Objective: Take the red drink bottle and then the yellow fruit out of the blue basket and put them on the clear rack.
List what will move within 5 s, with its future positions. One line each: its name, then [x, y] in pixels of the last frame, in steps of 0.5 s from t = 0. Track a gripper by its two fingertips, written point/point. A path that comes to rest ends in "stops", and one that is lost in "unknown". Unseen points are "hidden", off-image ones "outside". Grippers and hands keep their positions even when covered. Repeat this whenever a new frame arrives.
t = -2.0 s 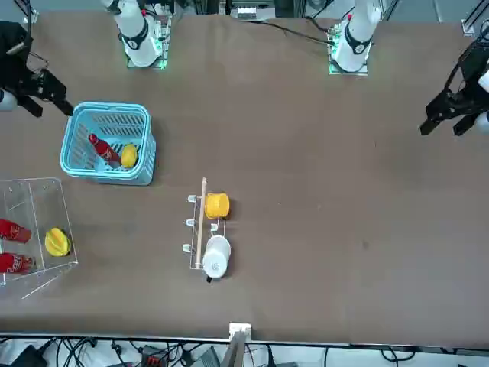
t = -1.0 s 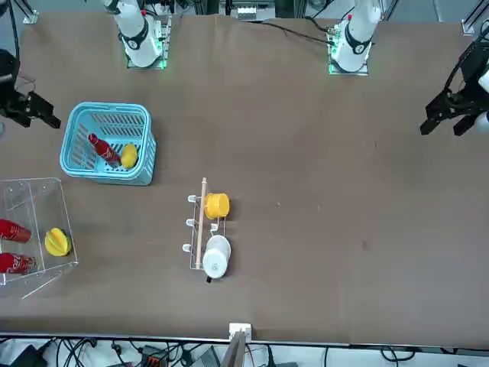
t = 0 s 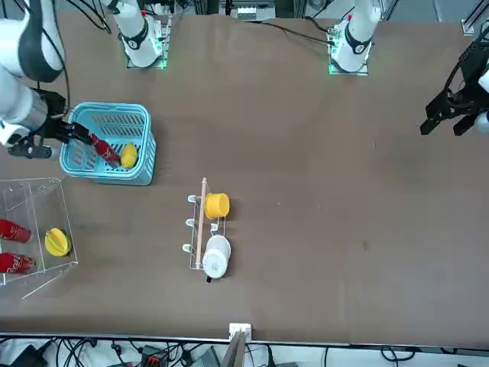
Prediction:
red drink bottle: [106, 151] [106, 151] [106, 151] [106, 151] [106, 151] [101, 149] [80, 139] [50, 140] [12, 153] [1, 170] [2, 180]
left gripper: [92, 143]/[68, 142] [100, 143]/[79, 143] [103, 143]/[82, 143] [104, 142]/[85, 142] [104, 143]/[89, 142] [97, 139]/[87, 140] [74, 127]/[64, 129] [63, 121]/[52, 123] outside outside outside

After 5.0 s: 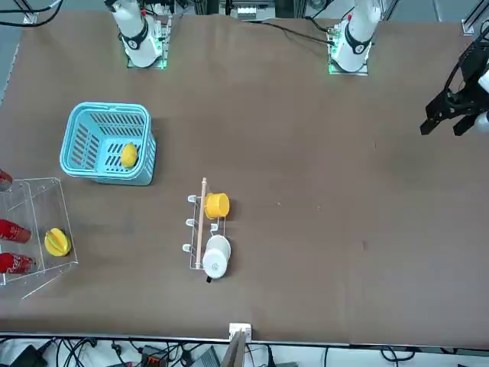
red drink bottle: [2, 180] [2, 188] [5, 193] [7, 195] [9, 197] [11, 200] [10, 205] stops
left gripper: outside outside outside outside outside outside outside outside [29, 161]/[1, 162] [73, 153]/[47, 155] [120, 149]/[99, 148]

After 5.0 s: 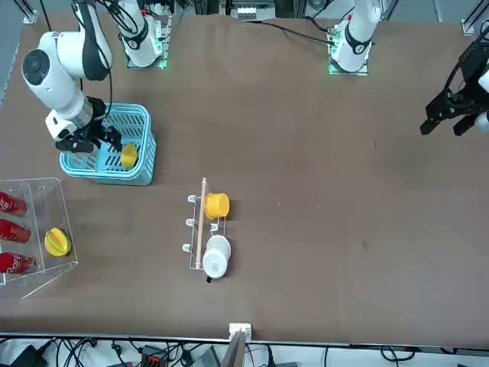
yellow lemon: [129, 156] [129, 156] [129, 156] [129, 156] [128, 157] [128, 158] [128, 159] [124, 158] [112, 148] [68, 138] [47, 175]
left gripper: [120, 149]/[99, 148] [134, 155]/[115, 152] [137, 156]/[118, 153] [138, 158]/[119, 154] [138, 159]/[120, 155] [137, 159]/[120, 156] [137, 160]/[121, 156] [134, 161]/[117, 156] [122, 148]/[104, 145] [83, 135]/[57, 134] [60, 171]/[35, 175]

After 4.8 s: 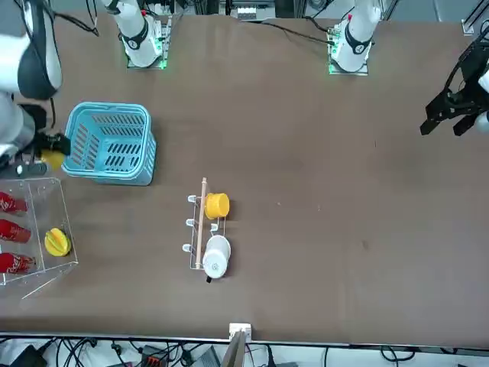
yellow lemon: [53, 157] [41, 193] [39, 201] [46, 201] stops
left gripper: [67, 152]/[40, 155] [53, 189]/[30, 196] [50, 196]/[30, 205] [56, 196]/[37, 205] [59, 196]/[41, 206] [61, 196]/[39, 206] [57, 206]/[31, 213] [55, 184]/[26, 189] [52, 162]/[22, 166] [56, 141]/[24, 143] [65, 120]/[33, 120]

